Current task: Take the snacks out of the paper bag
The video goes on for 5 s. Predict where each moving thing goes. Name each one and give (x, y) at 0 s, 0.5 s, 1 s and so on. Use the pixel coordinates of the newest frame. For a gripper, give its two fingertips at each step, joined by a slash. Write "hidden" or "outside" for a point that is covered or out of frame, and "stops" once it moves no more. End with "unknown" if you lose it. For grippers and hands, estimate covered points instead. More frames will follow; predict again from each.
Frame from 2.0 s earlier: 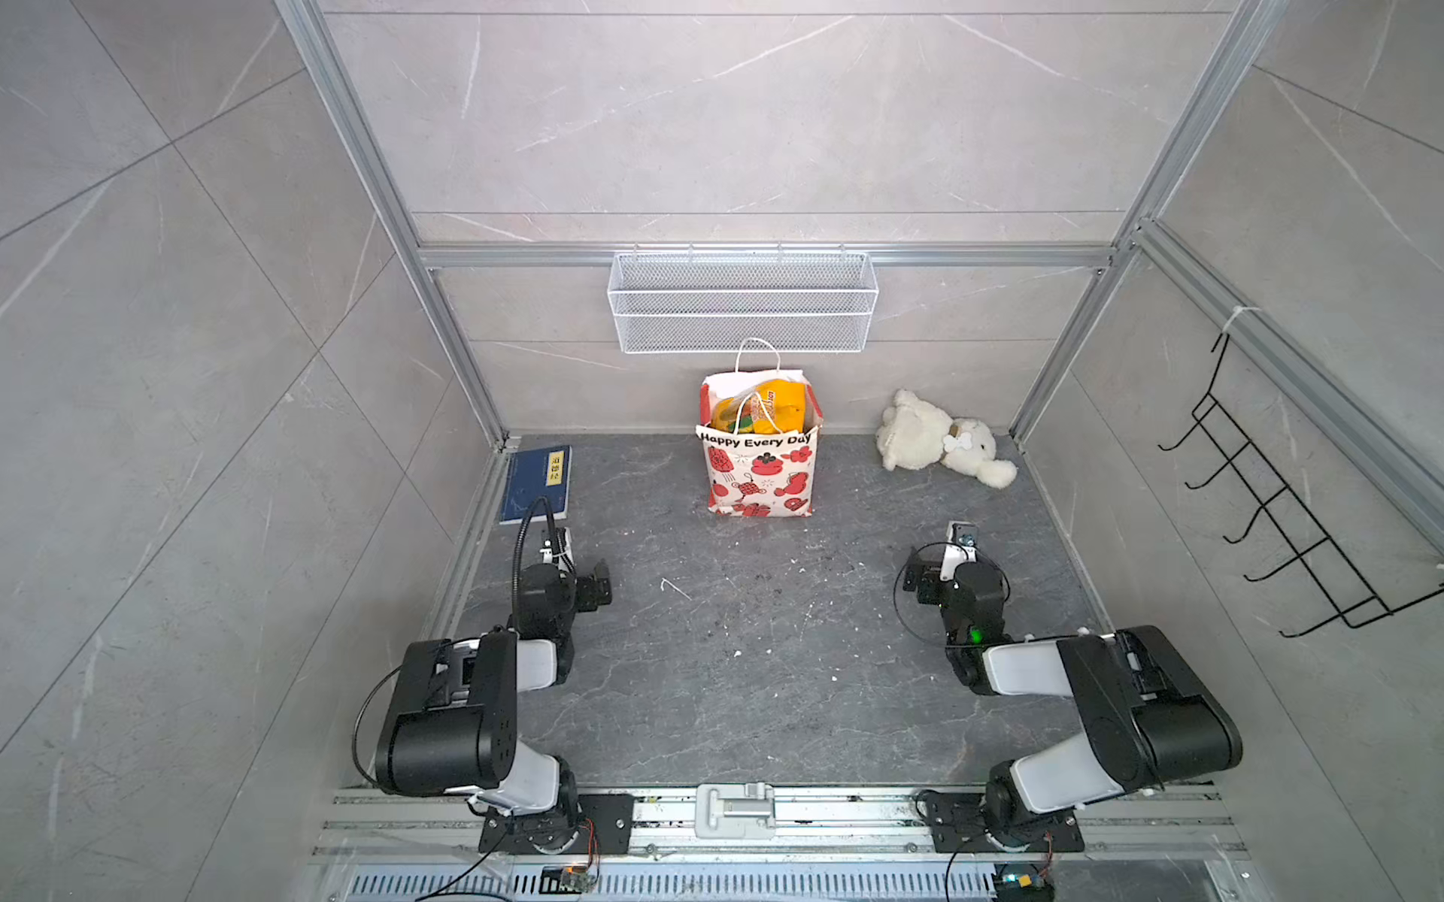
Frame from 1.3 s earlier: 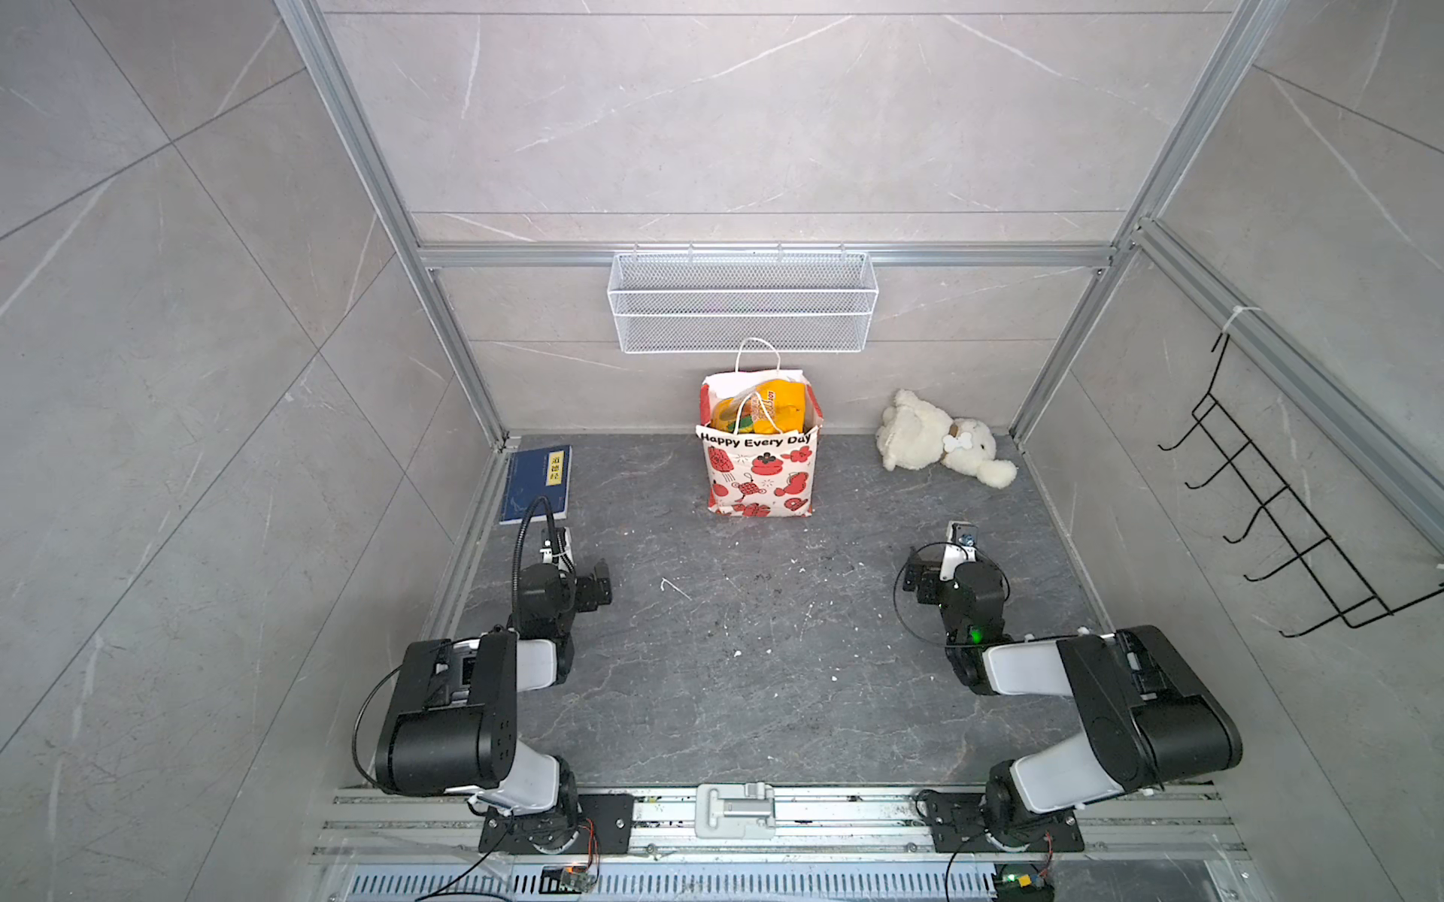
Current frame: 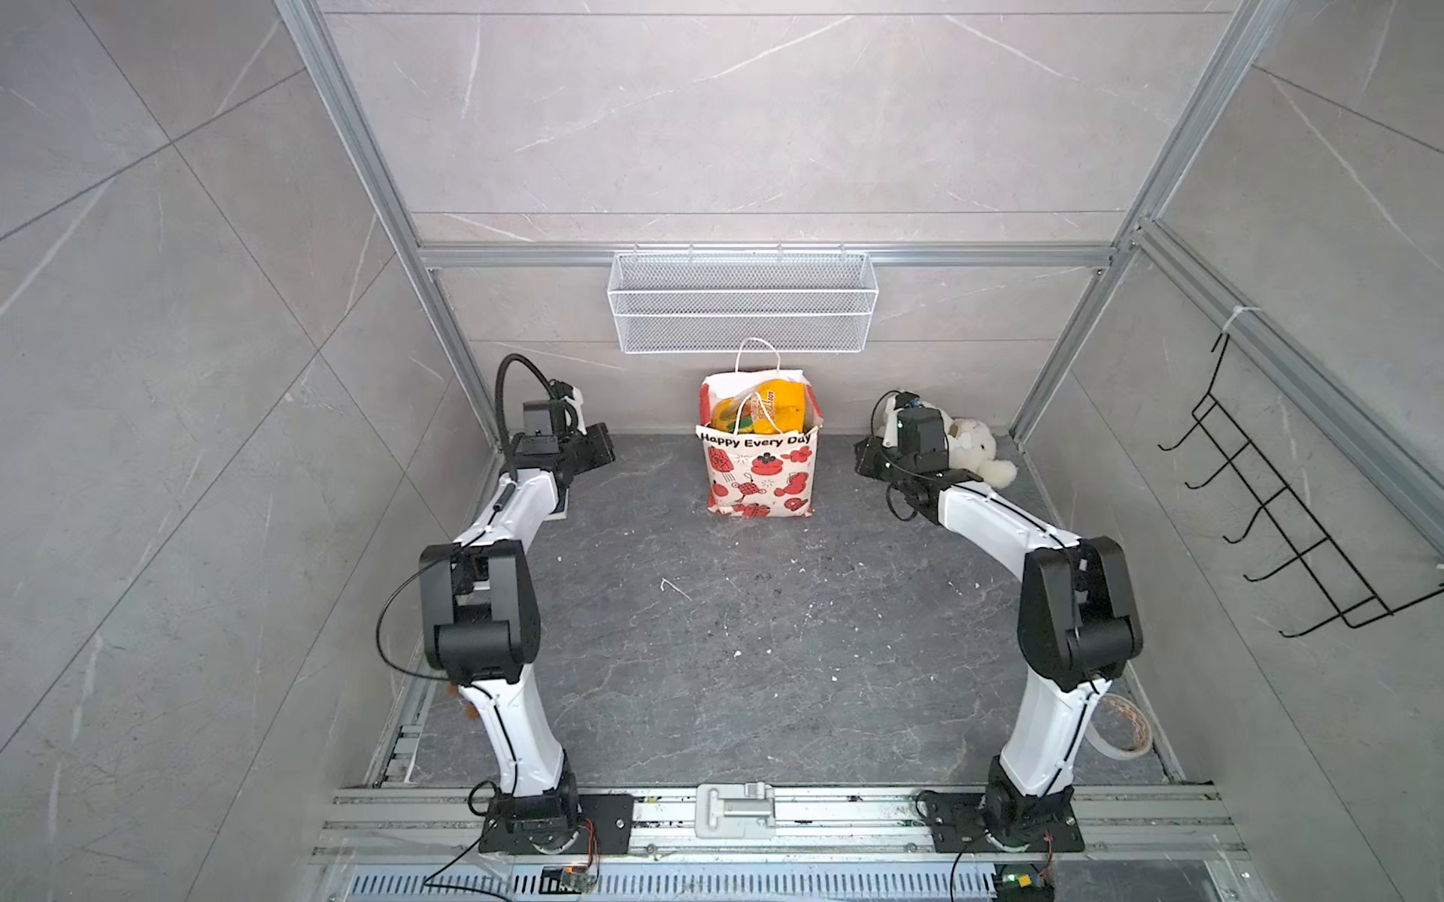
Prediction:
red and white paper bag: (758, 446) (758, 446) (758, 446) (758, 446) (747, 456) (745, 457) (747, 456) (747, 456) (747, 456) (750, 465) (758, 487)
yellow snack pouch: (763, 413) (763, 413) (763, 413) (763, 413) (756, 422) (754, 424) (756, 424) (756, 424) (756, 424) (759, 433) (767, 456)
left gripper: (614, 453)/(607, 437) (668, 452)/(663, 439) (703, 445)/(698, 436) (710, 456)/(708, 447) (704, 471)/(702, 462) (699, 496)/(695, 485) (694, 481)/(690, 469) (696, 443)/(694, 433) (708, 458)/(706, 449) (709, 470)/(707, 461) (711, 488)/(709, 479)
right gripper: (855, 462)/(857, 449) (828, 449)/(832, 437) (813, 440)/(816, 431) (810, 446)/(813, 437) (805, 462)/(808, 453) (807, 473)/(809, 464) (812, 461)/(815, 452) (810, 440)/(812, 431) (804, 440)/(806, 431) (803, 445)/(805, 436) (807, 460)/(809, 451)

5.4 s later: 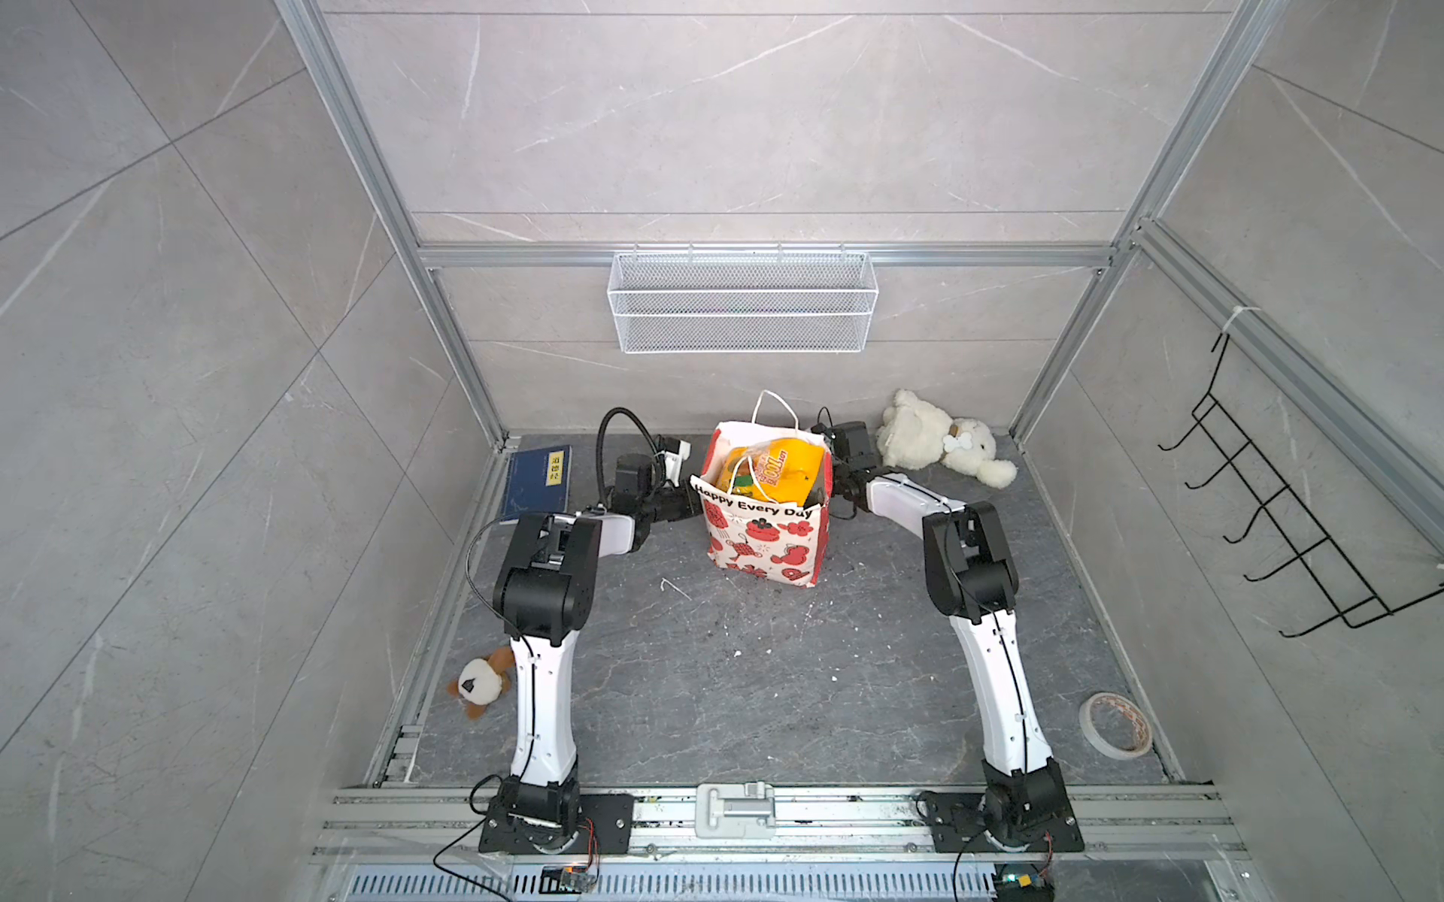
red and white paper bag: (765, 505) (765, 507) (765, 507) (765, 507) (763, 510) (758, 516) (748, 534) stops
yellow snack pouch: (774, 474) (774, 478) (774, 478) (774, 478) (770, 483) (764, 491) (750, 509) stops
left gripper: (713, 503)/(711, 494) (702, 495)/(700, 485) (694, 457)/(692, 448) (709, 461)/(707, 452) (712, 487)/(710, 478) (702, 512)/(701, 499) (658, 523)/(661, 489) (649, 519)/(654, 478) (667, 503)/(675, 469) (692, 488)/(703, 463) (701, 489)/(718, 466)
right gripper: (810, 471)/(812, 462) (814, 475)/(816, 466) (820, 472)/(820, 461) (819, 471)/(819, 460) (807, 467)/(808, 457) (789, 464)/(791, 455) (760, 474)/(763, 465) (761, 435)/(764, 427) (779, 414)/(781, 407) (792, 467)/(794, 461) (783, 486)/(784, 477)

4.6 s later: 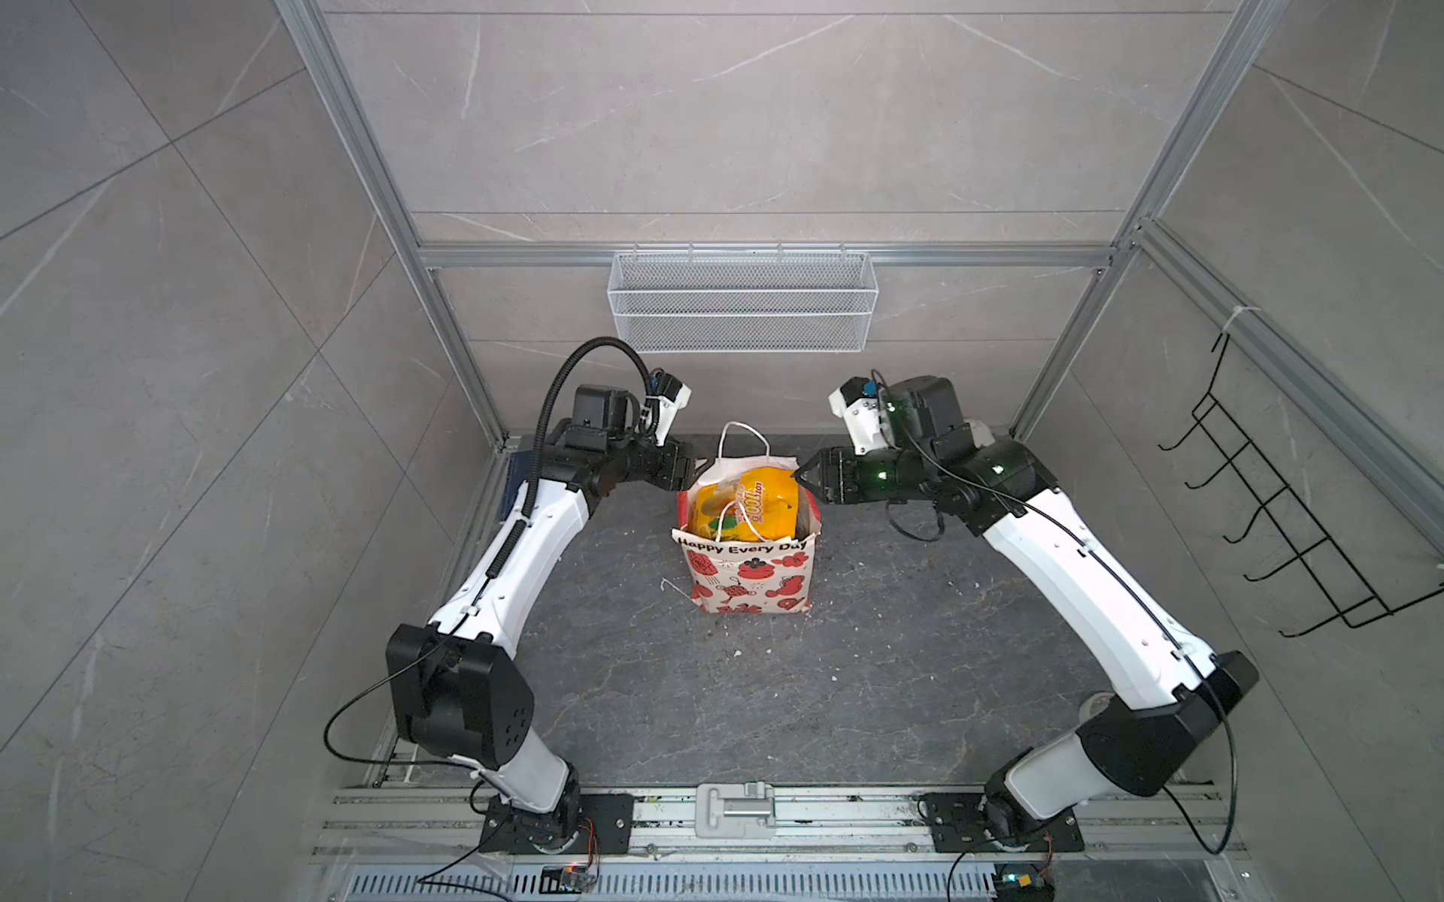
left gripper: (697, 485)/(708, 462) (702, 490)/(721, 467) (705, 493)/(731, 470) (702, 489)/(730, 465) (702, 486)/(723, 465) (703, 482)/(714, 470) (703, 479)/(710, 470) (701, 479)/(708, 470) (699, 487)/(706, 478) (697, 497)/(704, 488) (697, 501)/(704, 492)
right gripper: (794, 478)/(797, 471) (780, 488)/(781, 479) (770, 498)/(769, 486) (772, 506)/(770, 490) (774, 511)/(772, 490) (774, 509)/(772, 485) (770, 501)/(768, 480) (764, 495)/(762, 480) (757, 507)/(758, 497) stops

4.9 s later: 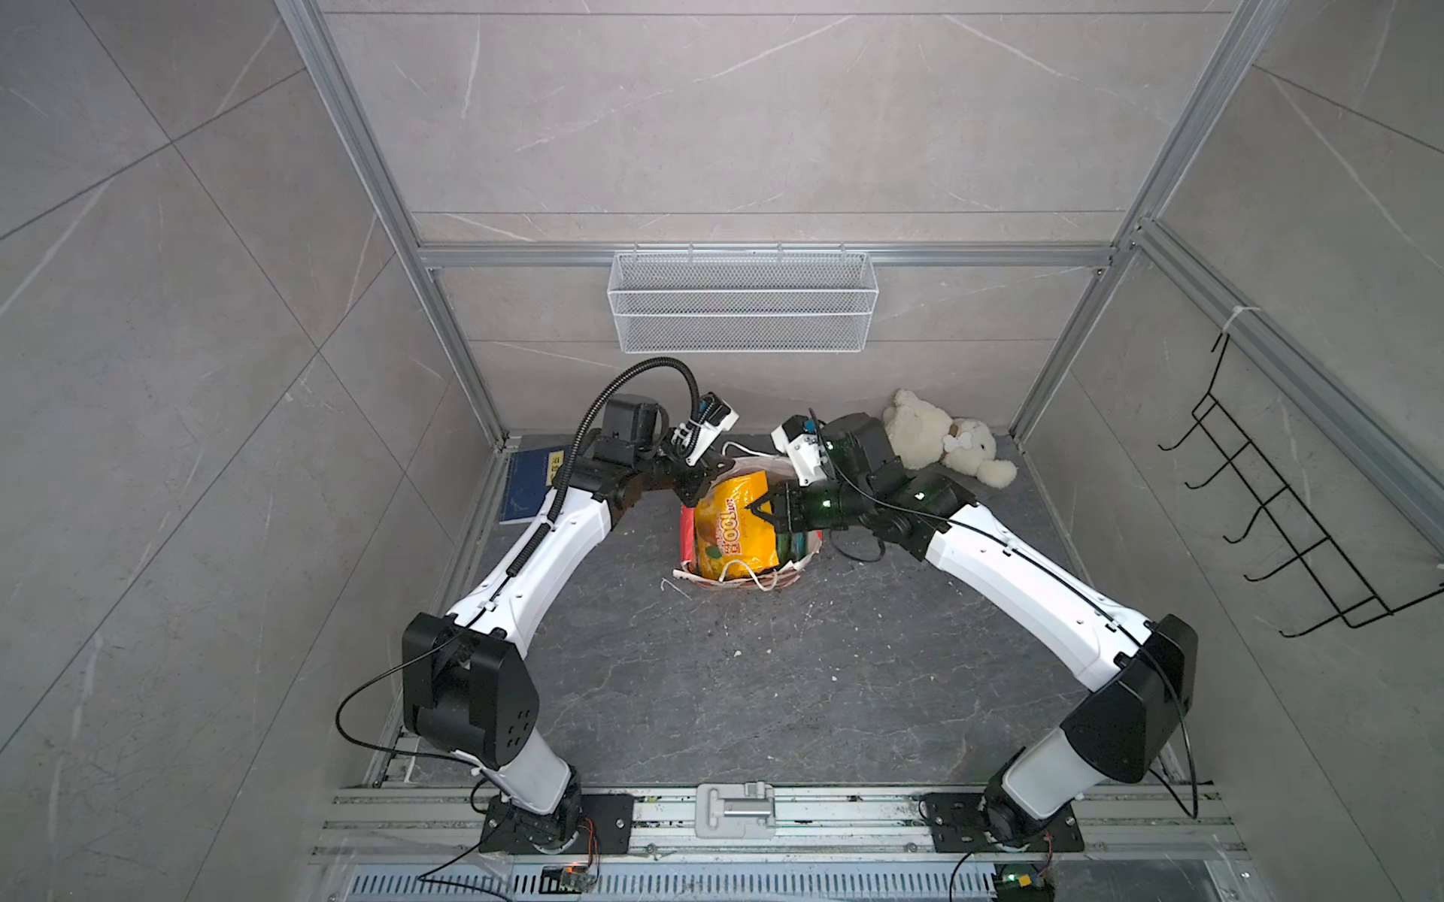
yellow snack pouch: (736, 525) (769, 510) (848, 483) (905, 481) (875, 506) (873, 525) (909, 530) (937, 524) stops
right gripper: (747, 510)/(749, 503) (765, 492)/(767, 485) (858, 459)/(861, 452) (902, 450)/(905, 443) (880, 477)/(882, 471) (887, 497)/(888, 491) (934, 507)/(930, 500) (959, 507)/(951, 501) (978, 491)/(963, 486) (907, 481)/(904, 467) (794, 510)/(794, 496)

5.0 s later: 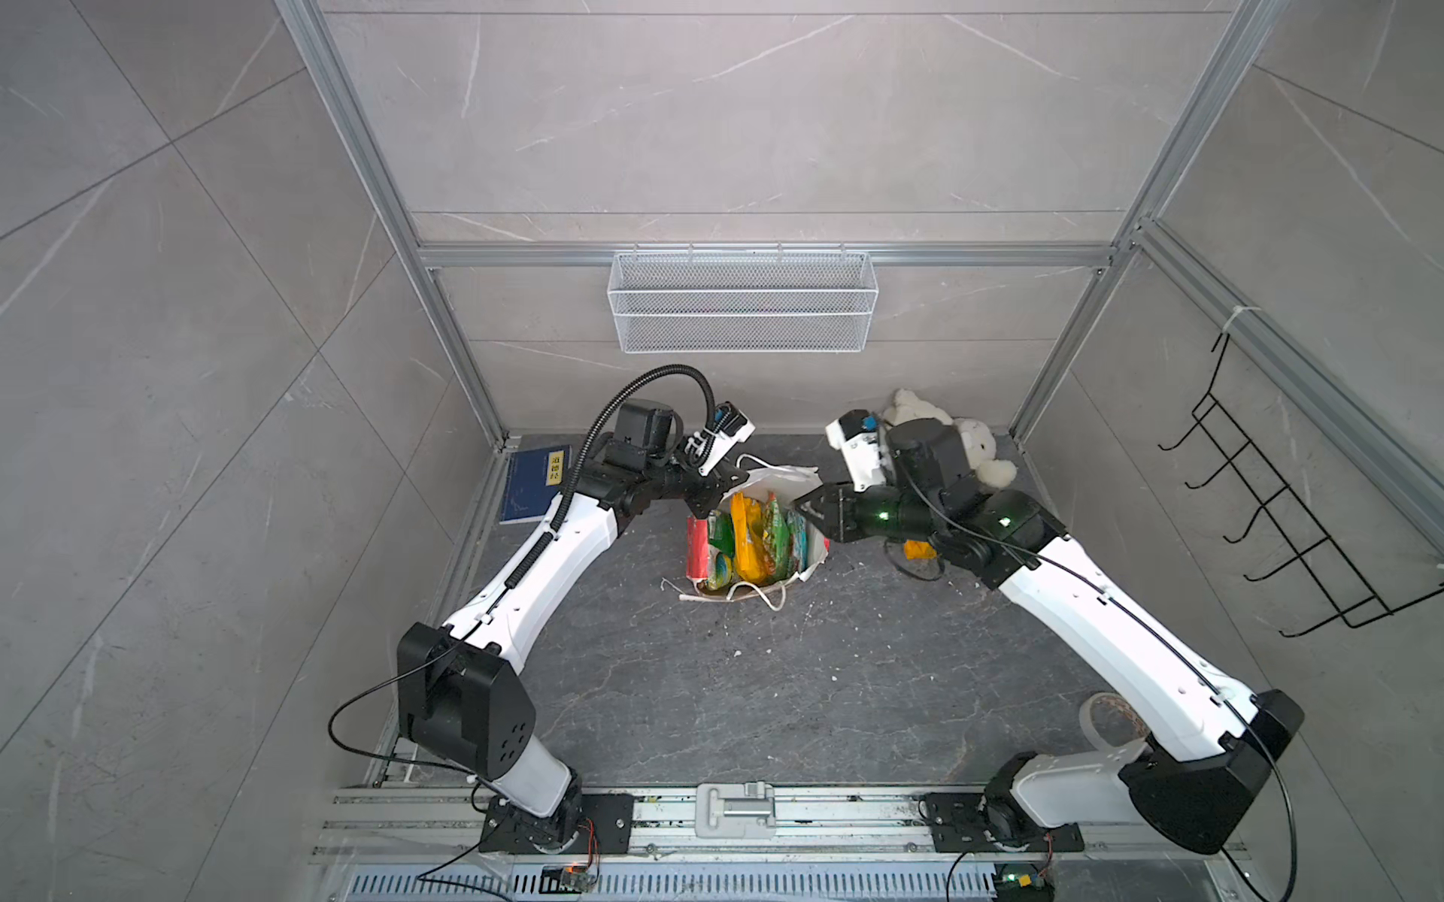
green snack packet: (778, 539) (783, 552) (784, 554) (785, 554) (785, 552) (785, 552) (785, 543) (787, 534) (784, 516) (821, 496) (884, 477)
right gripper: (794, 510)/(794, 496) (769, 557)/(767, 537) (772, 560)/(768, 540) (773, 560)/(768, 541) (772, 558)/(769, 544) (772, 555)/(771, 546) (777, 548)/(777, 538) (782, 538)/(782, 529) (790, 516)/(790, 507) (833, 496)/(833, 487) (896, 481)/(896, 472)

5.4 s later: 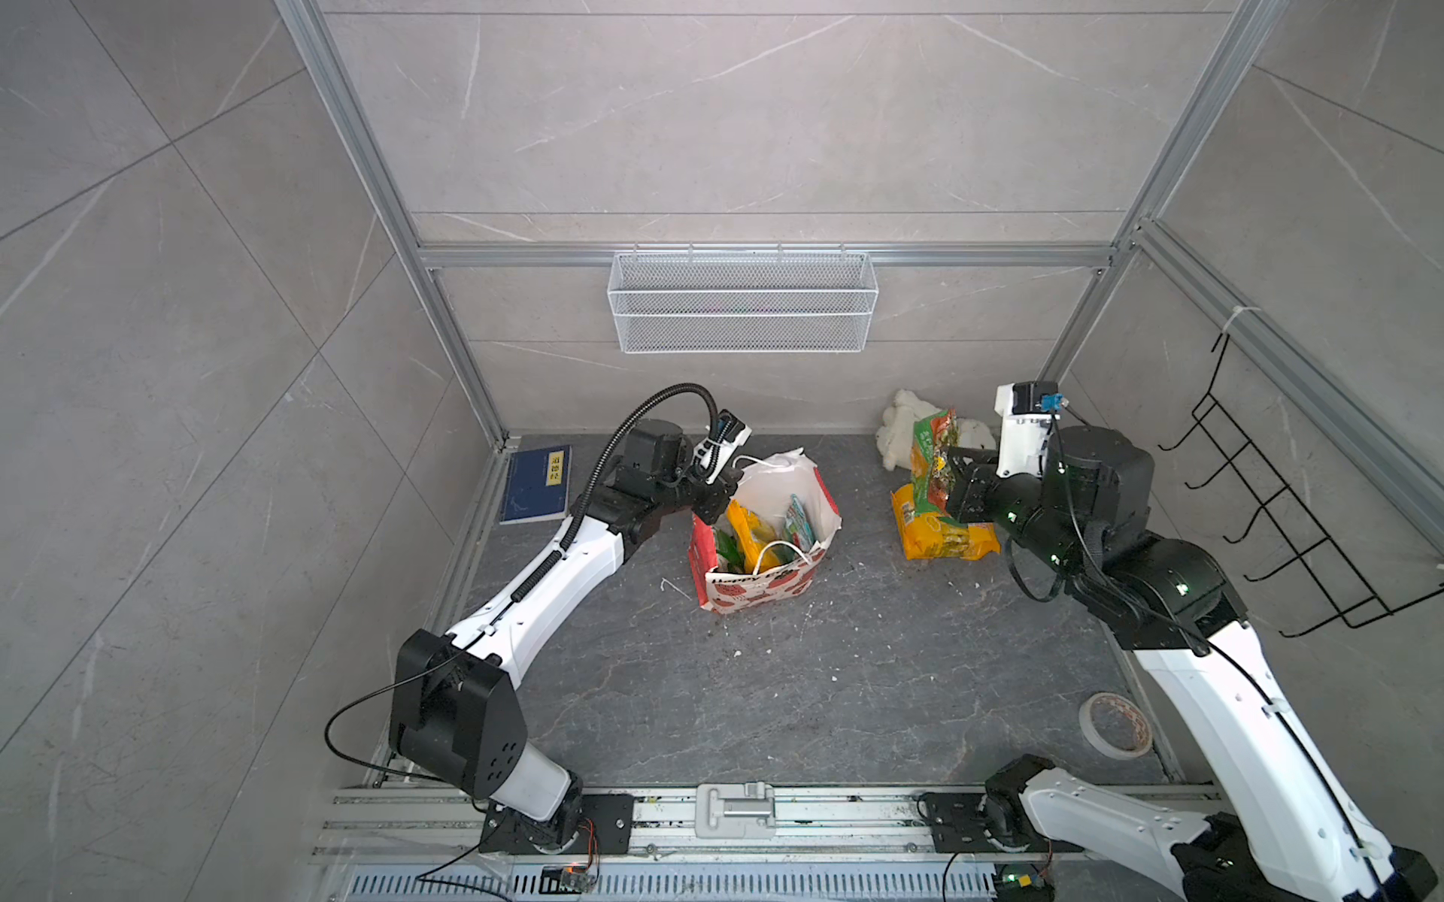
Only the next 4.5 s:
yellow snack pouch: (945, 521) (945, 521) (947, 522) (949, 523) (951, 523) (958, 523) (972, 523) stops
green snack packet: (934, 462) (870, 511) (857, 528) (861, 533) (869, 534) (882, 533) (900, 528) stops
right gripper: (948, 469)/(948, 460) (878, 488)/(880, 481) (871, 505)/(869, 498) (880, 522)/(875, 516) (889, 533)/(883, 529) (903, 534)/(897, 529) (923, 530)/(916, 525) (930, 534)/(909, 528) (934, 516)/(911, 507) (1008, 541)/(1006, 525)

